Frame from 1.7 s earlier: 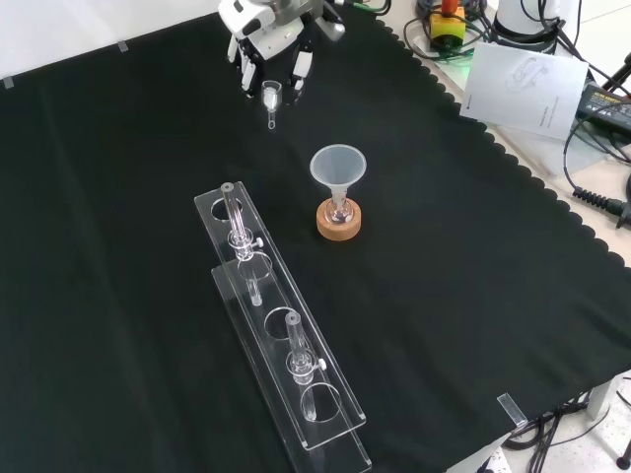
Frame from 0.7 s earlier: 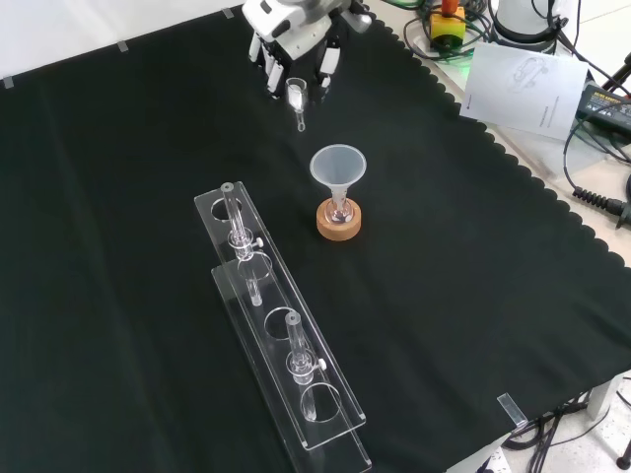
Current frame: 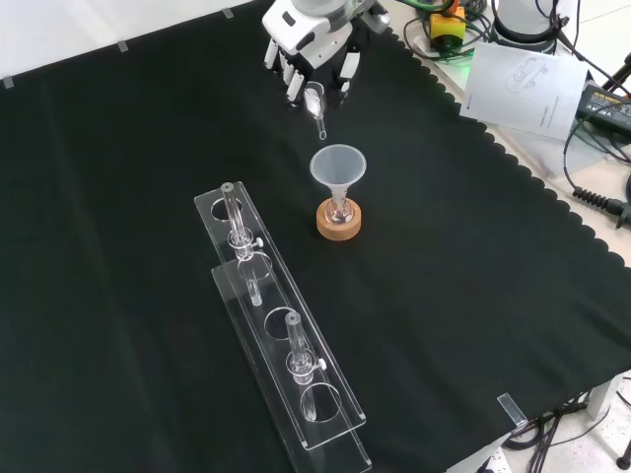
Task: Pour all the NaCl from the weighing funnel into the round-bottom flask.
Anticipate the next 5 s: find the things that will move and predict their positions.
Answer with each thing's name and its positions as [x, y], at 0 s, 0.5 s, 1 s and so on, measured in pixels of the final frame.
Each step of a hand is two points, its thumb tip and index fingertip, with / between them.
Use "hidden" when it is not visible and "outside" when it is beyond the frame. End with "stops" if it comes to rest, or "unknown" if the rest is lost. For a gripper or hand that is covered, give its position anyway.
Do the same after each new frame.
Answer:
glass weighing funnel: [315, 106] [322, 111] [328, 115] [327, 104] [326, 95] [328, 111] [330, 117] [333, 120] stops
five-fingered robot hand: [338, 104]/[295, 105] [345, 108]/[301, 111] [352, 111]/[307, 117] [351, 100]/[305, 105] [350, 92]/[302, 96] [352, 107]/[306, 113] [355, 110]/[308, 119] stops

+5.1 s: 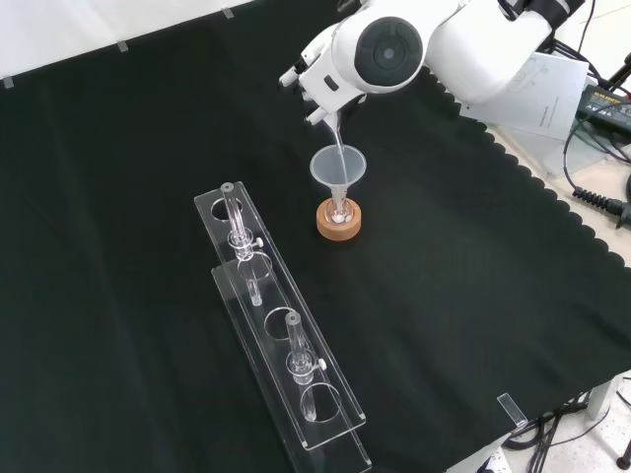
glass weighing funnel: [333, 121] [329, 120] [328, 120] [329, 123] [330, 125] [330, 127] [333, 129] stops
five-fingered robot hand: [355, 108]/[311, 122] [351, 106]/[307, 121] [350, 105]/[306, 121] [350, 106]/[307, 124] [350, 107]/[309, 127] [350, 108]/[308, 127] [352, 110]/[310, 129] [354, 112]/[313, 132] stops

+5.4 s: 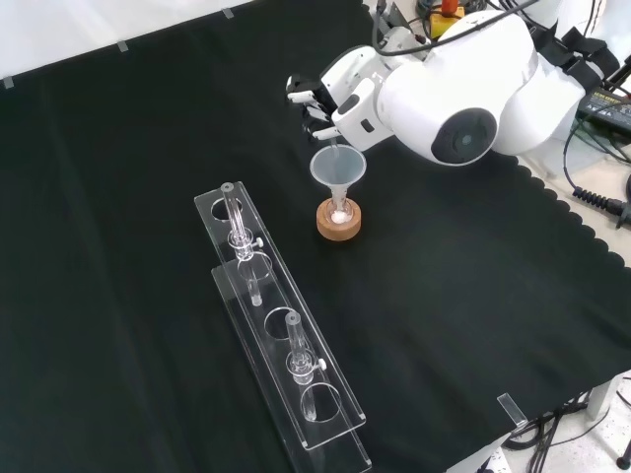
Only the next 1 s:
glass weighing funnel: [331, 131] [324, 121] [314, 110]
five-fingered robot hand: [350, 112]/[309, 134] [344, 103]/[302, 124] [334, 95]/[291, 108]

